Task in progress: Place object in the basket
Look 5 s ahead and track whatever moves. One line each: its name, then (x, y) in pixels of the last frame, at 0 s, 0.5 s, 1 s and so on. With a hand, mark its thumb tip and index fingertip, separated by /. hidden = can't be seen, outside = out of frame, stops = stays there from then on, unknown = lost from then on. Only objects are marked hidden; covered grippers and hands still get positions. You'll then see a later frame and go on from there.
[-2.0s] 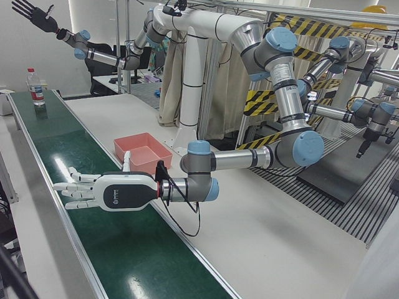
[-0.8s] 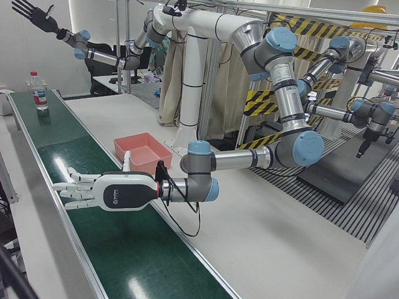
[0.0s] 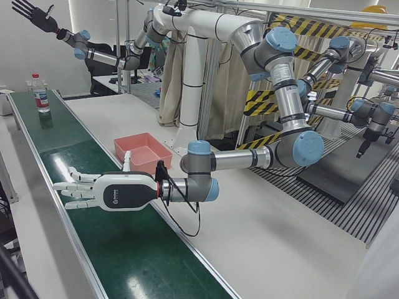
clear water bottle with red cap: (41, 95) (42, 96) (43, 98) (44, 100) (46, 102) (47, 104) (49, 106) (51, 108) (52, 110) (54, 113) (56, 115)

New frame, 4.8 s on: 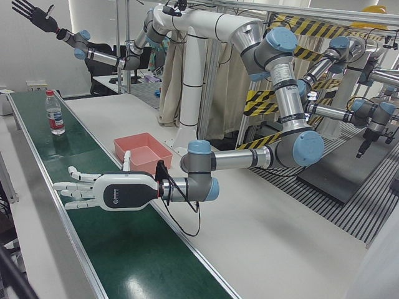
clear water bottle with red cap: (55, 114) (57, 116) (58, 119) (60, 121) (62, 124) (64, 126) (66, 129) (68, 133) (71, 136) (73, 139) (75, 142)
right white robot hand: (128, 151)/(70, 168) (128, 151)/(69, 168) (128, 152)/(69, 168) (127, 153)/(69, 169) (120, 148)/(62, 163) (112, 143)/(56, 157) (107, 142)/(51, 156) (104, 143)/(49, 156) (106, 142)/(51, 153) (108, 140)/(53, 150) (106, 139)/(53, 148)

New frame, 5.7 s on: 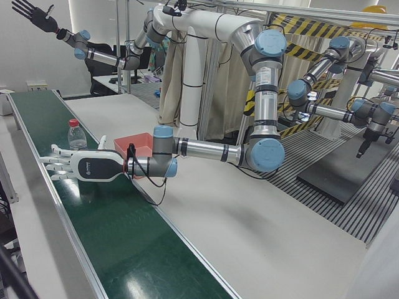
clear water bottle with red cap: (79, 147) (81, 151) (84, 153) (87, 149) (89, 138) (95, 127) (111, 117) (127, 108) (136, 111) (137, 132) (138, 149)
right white robot hand: (104, 136)/(52, 146) (102, 135)/(51, 143) (102, 134)/(53, 143) (101, 132)/(57, 138) (97, 127)/(65, 130) (98, 122)/(76, 121) (114, 111)/(94, 111) (130, 101)/(113, 101) (141, 92)/(123, 94) (148, 86)/(121, 89) (153, 80)/(120, 86)

